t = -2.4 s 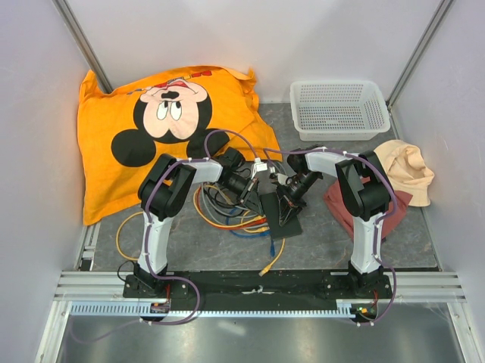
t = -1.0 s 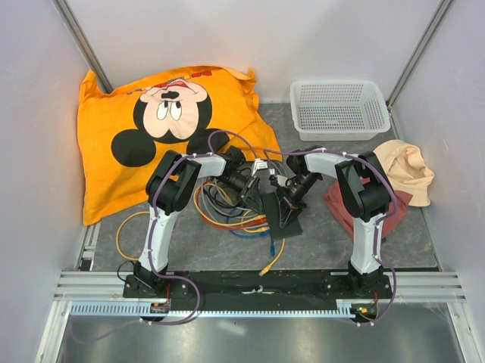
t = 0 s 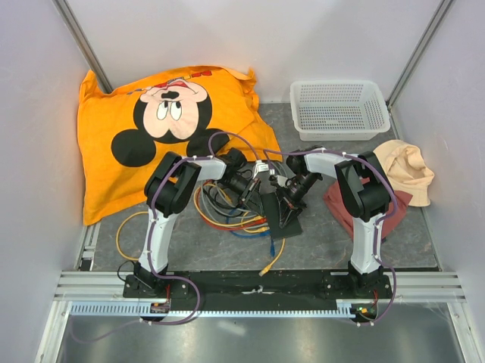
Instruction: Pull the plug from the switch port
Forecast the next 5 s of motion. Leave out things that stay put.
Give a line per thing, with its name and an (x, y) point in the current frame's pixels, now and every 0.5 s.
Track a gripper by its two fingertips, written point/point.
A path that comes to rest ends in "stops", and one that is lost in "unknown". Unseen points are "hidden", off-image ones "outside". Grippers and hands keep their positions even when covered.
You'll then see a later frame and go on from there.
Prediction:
yellow ethernet cable: (218, 209) (215, 208) (208, 203) (183, 194) (150, 219) (126, 251) (127, 247) stops
robot's left gripper: (263, 216)/(264, 216) (263, 217)/(263, 217) (251, 216)/(251, 216) (236, 171)/(236, 171) (175, 175)/(175, 175) (166, 213)/(166, 213) (161, 187)/(161, 187) (161, 197)/(167, 201) (206, 161)/(213, 169) (247, 214)/(250, 218) (257, 212)/(259, 215)

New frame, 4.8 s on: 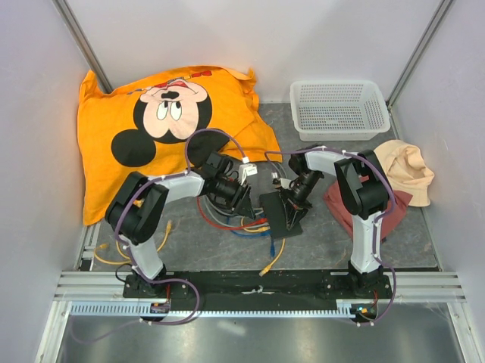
robot's left gripper: (252, 213)/(255, 217) (261, 213)/(263, 214) (262, 218)/(264, 219) stops

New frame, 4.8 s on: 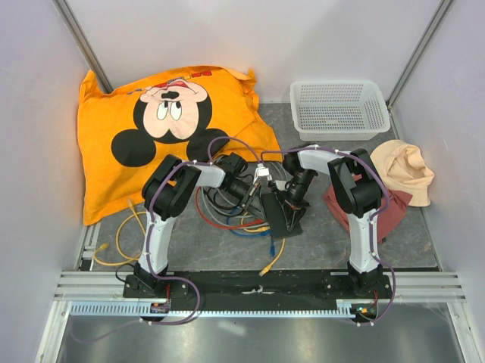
red ethernet cable: (222, 209) (221, 209) (218, 208) (212, 202) (173, 201) (144, 229) (138, 244) (134, 247) stops
robot's left gripper: (265, 219)/(265, 219) (263, 219)/(264, 219) (261, 219)/(262, 219) (253, 213)/(254, 213) (236, 170)/(237, 170) (184, 199)/(184, 199) (170, 221)/(170, 221) (165, 203)/(168, 203) (188, 179)/(191, 181) (238, 196)/(241, 199) (255, 211)/(258, 215)

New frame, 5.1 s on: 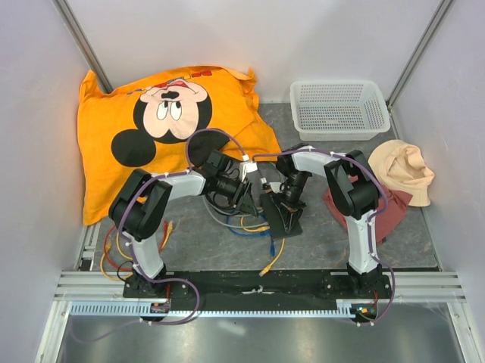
robot's left gripper: (255, 211)/(259, 215) (260, 217)/(262, 219) (264, 221)/(265, 221) (266, 220)/(268, 221) (267, 221)/(268, 221) (267, 221)/(268, 221) (267, 221)/(268, 221) (267, 221)/(267, 221) (266, 220)/(266, 220) stops

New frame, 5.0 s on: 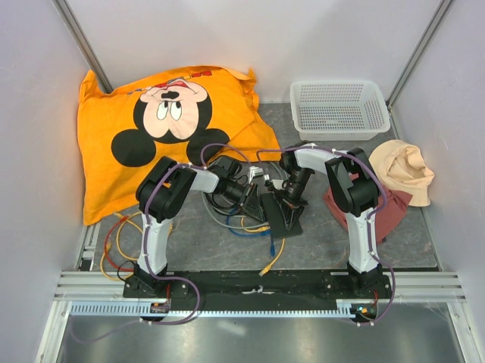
grey ethernet cable: (231, 193) (231, 193) (231, 193) (231, 193) (231, 193) (230, 193) (225, 185) (221, 184) (218, 184) (215, 187) (229, 195)
robot's left gripper: (263, 221)/(264, 220) (267, 221)/(268, 220) (267, 224)/(269, 223) (268, 225)/(268, 225) (267, 225)/(267, 225) (263, 225)/(263, 225) (248, 206)/(248, 206) (207, 170)/(207, 170) (164, 221)/(164, 221) (150, 247)/(150, 247) (160, 200)/(166, 203)

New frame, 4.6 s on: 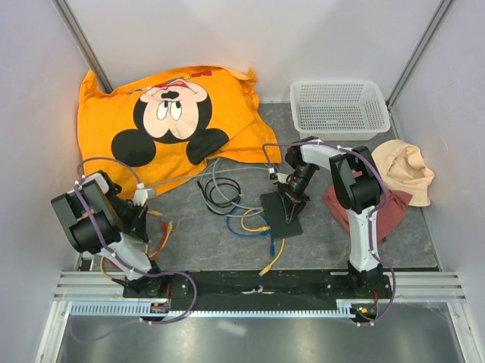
grey ethernet cable: (214, 188) (234, 197) (236, 198) (236, 198) (236, 198) (237, 198) stops
black network switch: (281, 215) (281, 215) (281, 215) (282, 214) (283, 214) (290, 210) (299, 204) stops
blue ethernet cable: (249, 231) (249, 231) (249, 231) (249, 231) (249, 231) (255, 228) (263, 224) stops
yellow ethernet cable: (265, 235) (265, 235) (265, 235) (265, 235) (265, 235) (271, 232) (279, 227) stops
robot's left gripper: (147, 241)/(147, 241) (187, 190)/(193, 195) (253, 201)/(256, 204) (263, 219)/(267, 221) (264, 221)/(268, 223) (267, 219)/(271, 221) (287, 213)/(290, 215) (278, 211)/(282, 213) (285, 219)/(289, 220) (285, 220)/(288, 221) (282, 215)/(285, 215)
robot's right gripper: (288, 222)/(288, 222) (288, 223)/(288, 223) (288, 223)/(288, 223) (289, 224)/(289, 224) (289, 225)/(289, 225) (293, 221)/(293, 221) (313, 207)/(313, 207) (304, 200)/(304, 200) (300, 210)/(300, 210) stops

